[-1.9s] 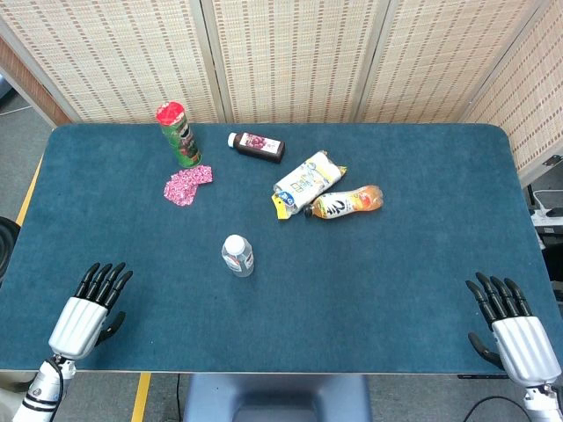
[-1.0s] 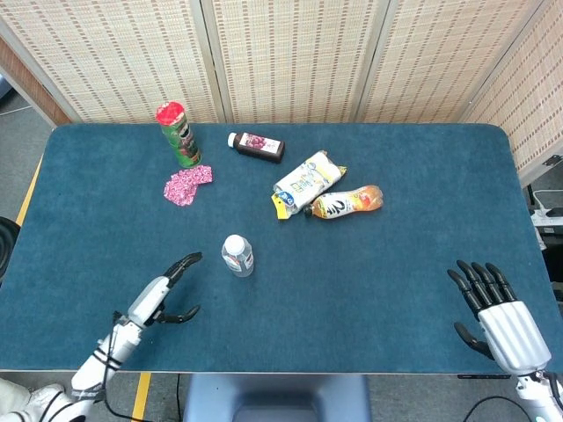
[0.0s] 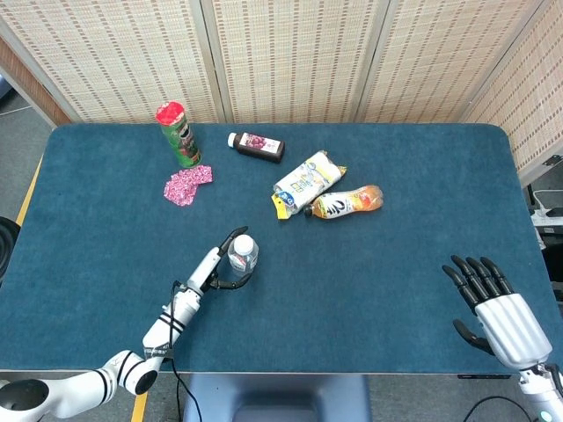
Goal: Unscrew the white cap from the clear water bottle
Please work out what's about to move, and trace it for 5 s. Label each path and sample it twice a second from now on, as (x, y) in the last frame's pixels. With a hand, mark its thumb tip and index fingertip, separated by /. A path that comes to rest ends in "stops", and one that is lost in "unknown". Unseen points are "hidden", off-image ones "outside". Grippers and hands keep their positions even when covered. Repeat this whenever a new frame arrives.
clear water bottle: (243, 257) (245, 258) (246, 259) (253, 265) (260, 270) (265, 274) (267, 275) (266, 276) (268, 277) (273, 277) (275, 277)
white bottle cap: (244, 244) (245, 244) (242, 247) (250, 255) (259, 260) (263, 266) (267, 267) (262, 269) (265, 270) (271, 269) (275, 268)
left robot hand: (251, 273)/(246, 229) (253, 270)/(245, 236) (256, 272)/(255, 243) (264, 278)/(263, 250) (273, 284)/(272, 254) (277, 288)/(277, 258) (279, 289)/(277, 257) (280, 289)/(277, 258) (282, 290)/(281, 260) (286, 290)/(285, 261) (287, 289)/(286, 261)
right robot hand: (455, 321)/(443, 266) (451, 320)/(439, 266) (385, 301)/(364, 258) (327, 285)/(304, 252) (290, 281)/(272, 251) (289, 278)/(269, 248) (287, 279)/(267, 250) (282, 285)/(260, 258) (292, 282)/(269, 250) (293, 282)/(270, 252) (287, 287)/(264, 258)

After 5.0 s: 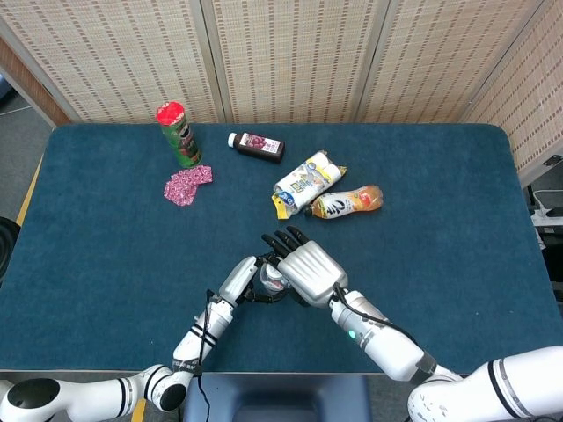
white bottle cap: (275, 268) (272, 261) (275, 262) (275, 261) (278, 264) (277, 263) (278, 262) (279, 262) (279, 264) (271, 275) (256, 335)
right robot hand: (287, 287)/(264, 258) (285, 293)/(261, 264) (307, 277)/(287, 244) (304, 278)/(283, 246) (299, 280)/(276, 249) (292, 293)/(268, 263) (295, 285)/(271, 254) (301, 279)/(277, 247) (300, 280)/(276, 250) (297, 280)/(274, 250) (299, 275)/(279, 242)

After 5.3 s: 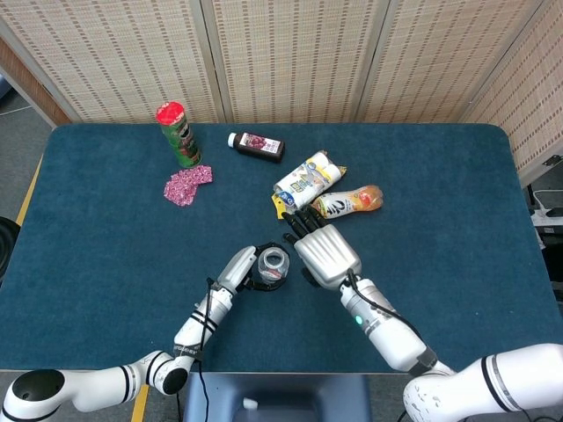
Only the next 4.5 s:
clear water bottle: (274, 265) (249, 252) (232, 249) (232, 251) (232, 252) (230, 254) (224, 252) (218, 250) stops
left robot hand: (284, 279)/(287, 252) (262, 264)/(262, 238) (245, 260)/(242, 228) (245, 262)/(238, 218) (244, 262)/(237, 217) (241, 264)/(235, 218) (230, 263)/(224, 216) (208, 261)/(201, 213) (168, 276)/(165, 229) (127, 299)/(131, 257)
right robot hand: (304, 270)/(284, 236) (327, 266)/(305, 228) (349, 274)/(326, 230) (358, 277)/(335, 229) (360, 275)/(336, 227) (358, 277)/(335, 229) (359, 279)/(336, 229) (368, 278)/(345, 228) (408, 290)/(395, 240) (455, 308)/(453, 259)

